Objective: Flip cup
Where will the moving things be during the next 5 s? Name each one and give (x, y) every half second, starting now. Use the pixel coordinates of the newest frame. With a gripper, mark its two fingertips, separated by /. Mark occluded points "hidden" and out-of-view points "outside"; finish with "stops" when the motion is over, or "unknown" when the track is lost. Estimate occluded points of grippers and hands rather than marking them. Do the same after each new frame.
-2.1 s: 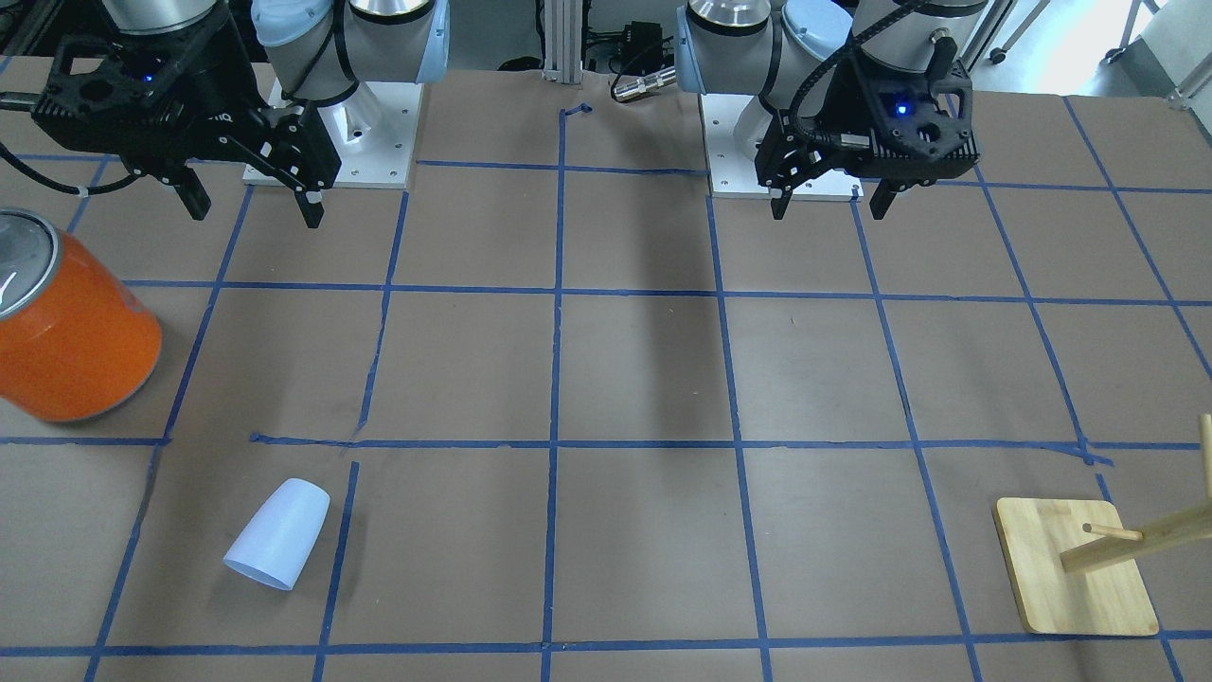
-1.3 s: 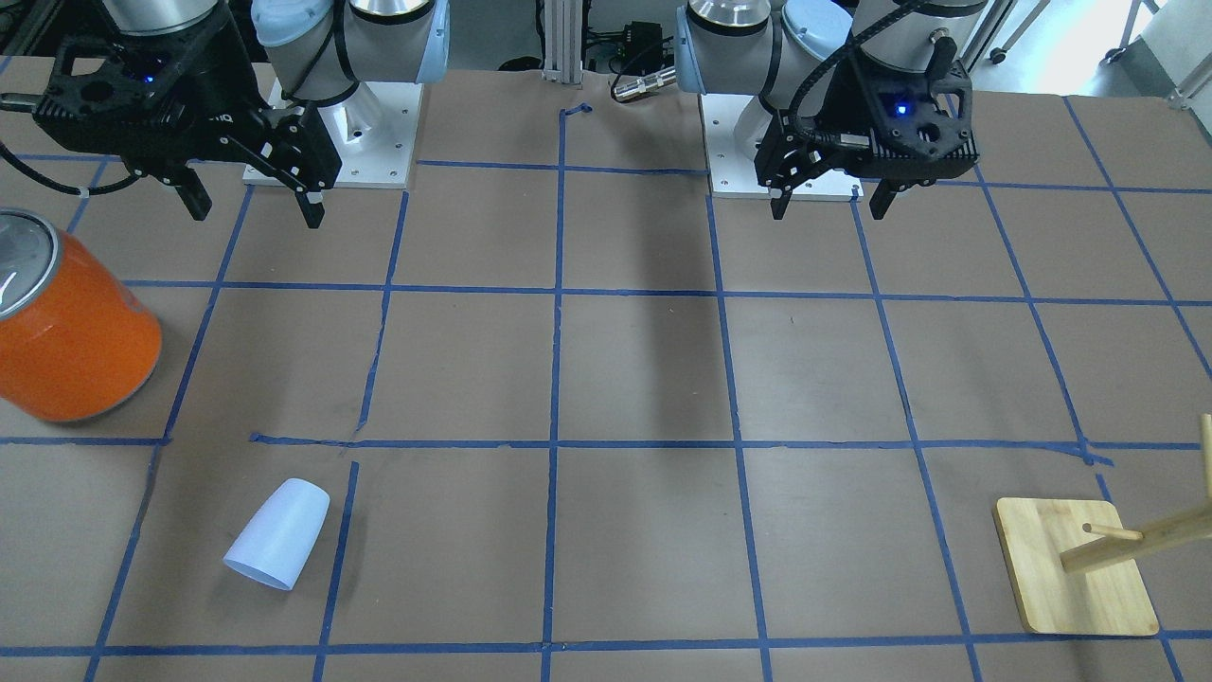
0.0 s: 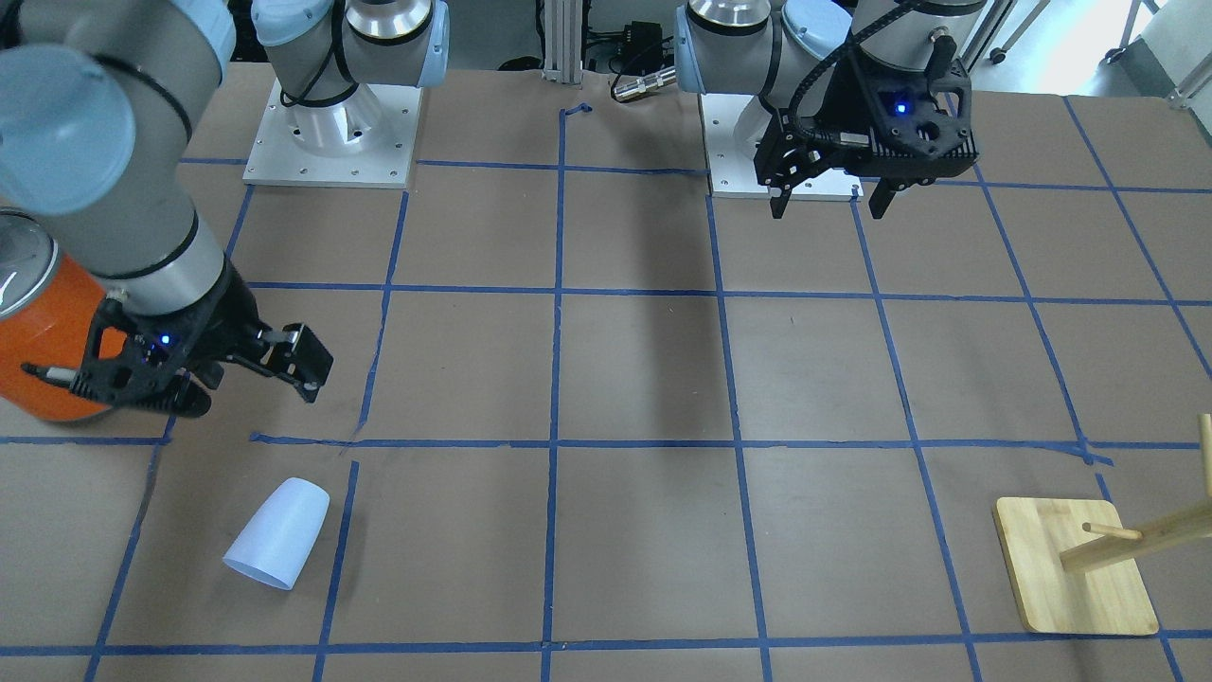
light blue cup: (278, 534) (278, 534) (278, 534) (278, 534) (339, 522) (404, 509) (467, 495) (517, 474) (568, 453) (593, 451) (603, 460)
robot's right gripper: (312, 387)/(222, 375) (294, 496)/(217, 477) (307, 535)/(237, 513) (310, 544)/(252, 524) (317, 539)/(261, 520) (403, 498)/(337, 505) (528, 440)/(470, 471) (546, 422)/(508, 471) (574, 416)/(567, 472) (598, 421)/(607, 475) (602, 430)/(612, 483)

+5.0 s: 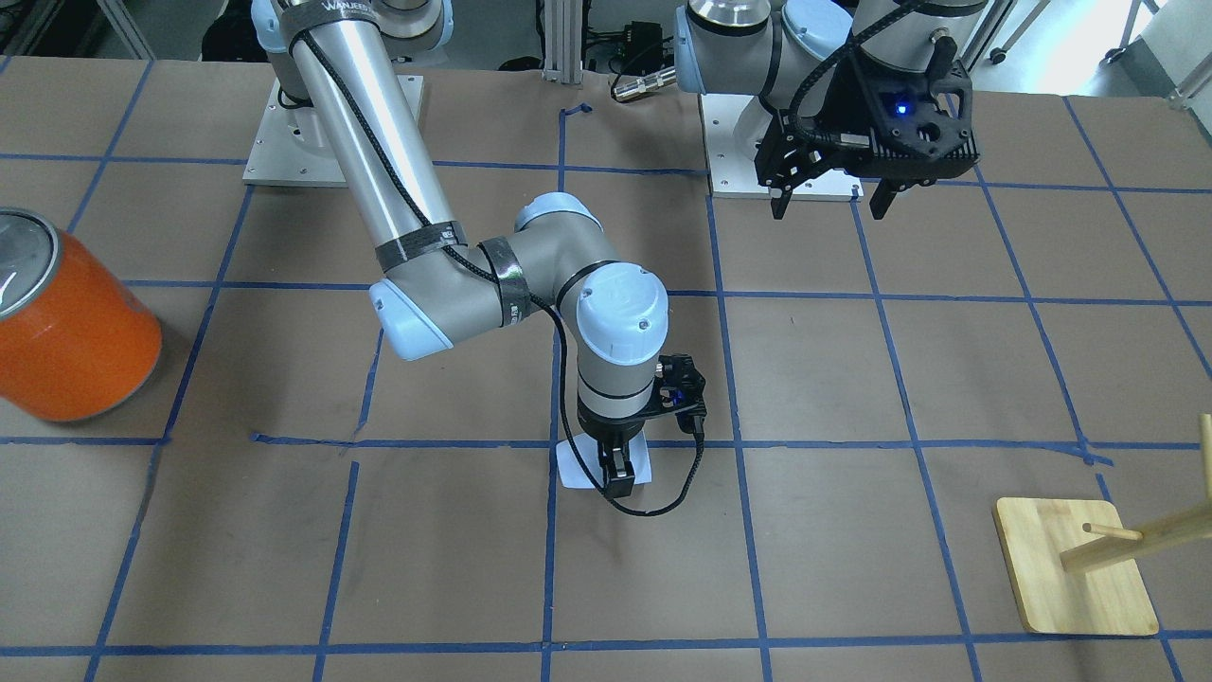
robot's left gripper: (869, 216)/(779, 217) (869, 216)/(779, 217) (871, 215)/(781, 216) (857, 238)/(766, 232) (826, 318)/(752, 300) (780, 396)/(724, 369) (722, 416)/(681, 389) (701, 430)/(665, 407) (675, 441)/(642, 421) (642, 440)/(607, 433) (631, 443)/(602, 441)
robot's right gripper: (602, 430)/(611, 483) (589, 411)/(600, 477) (479, 369)/(466, 446) (317, 283)/(251, 357) (326, 226)/(220, 255) (336, 226)/(229, 229) (328, 220)/(219, 222) (320, 194)/(209, 194) (310, 124)/(196, 122) (305, 128)/(189, 126) (311, 155)/(198, 153)

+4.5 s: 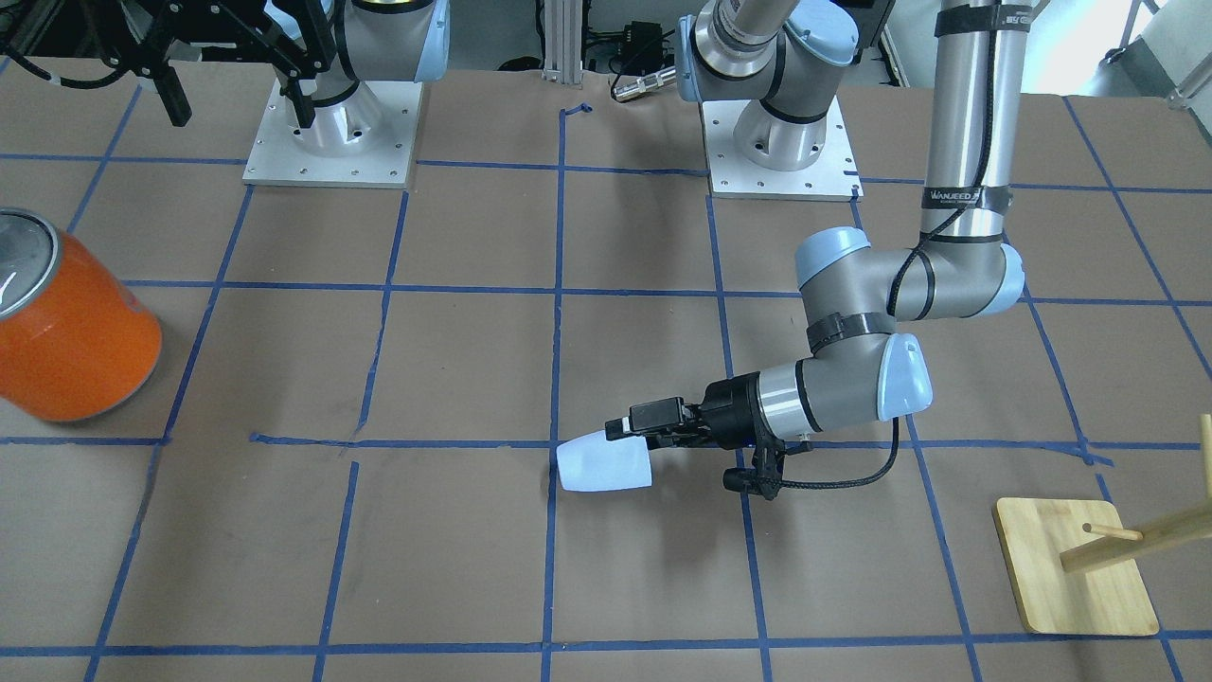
light blue cup: (604, 460) (604, 460) (605, 460) (618, 462) (668, 479) (714, 488) (758, 491) (801, 495) (817, 511) (830, 522) (838, 526)
robot's left gripper: (643, 440)/(608, 432) (632, 442)/(602, 441) (617, 446)/(607, 446) (616, 447)/(611, 447) (639, 463)/(637, 464) (744, 485)/(741, 486) (813, 481)/(809, 481) (789, 478)/(785, 477) (786, 481)/(782, 480) (820, 506)/(816, 505) (826, 511)/(821, 510)
robot's right gripper: (305, 126)/(189, 124) (311, 156)/(198, 154) (312, 142)/(200, 141) (319, 151)/(209, 150) (319, 137)/(208, 135) (320, 137)/(211, 135) (319, 120)/(209, 118) (329, 141)/(223, 140) (312, 230)/(200, 228) (312, 244)/(202, 243) (316, 251)/(206, 251)

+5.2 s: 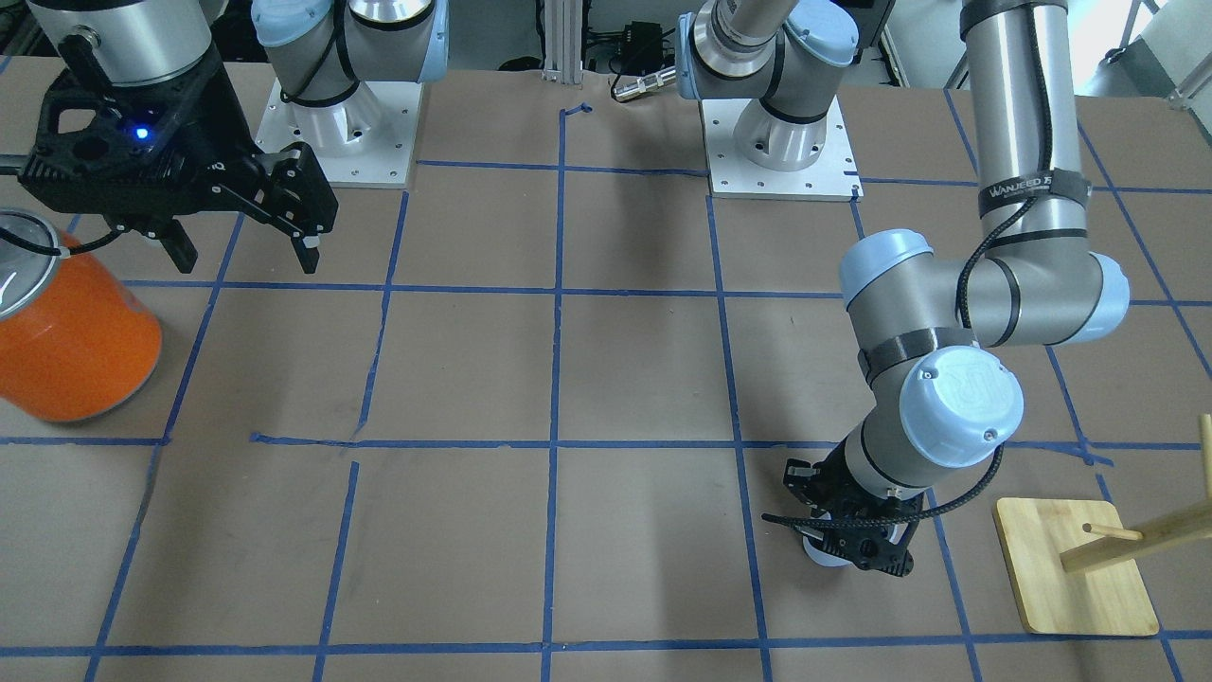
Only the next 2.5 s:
robot's left gripper: (822, 510)/(818, 509) (828, 510)/(791, 498) (839, 479)/(761, 453) (897, 344)/(804, 332) (912, 229)/(815, 234) (907, 249)/(811, 255)

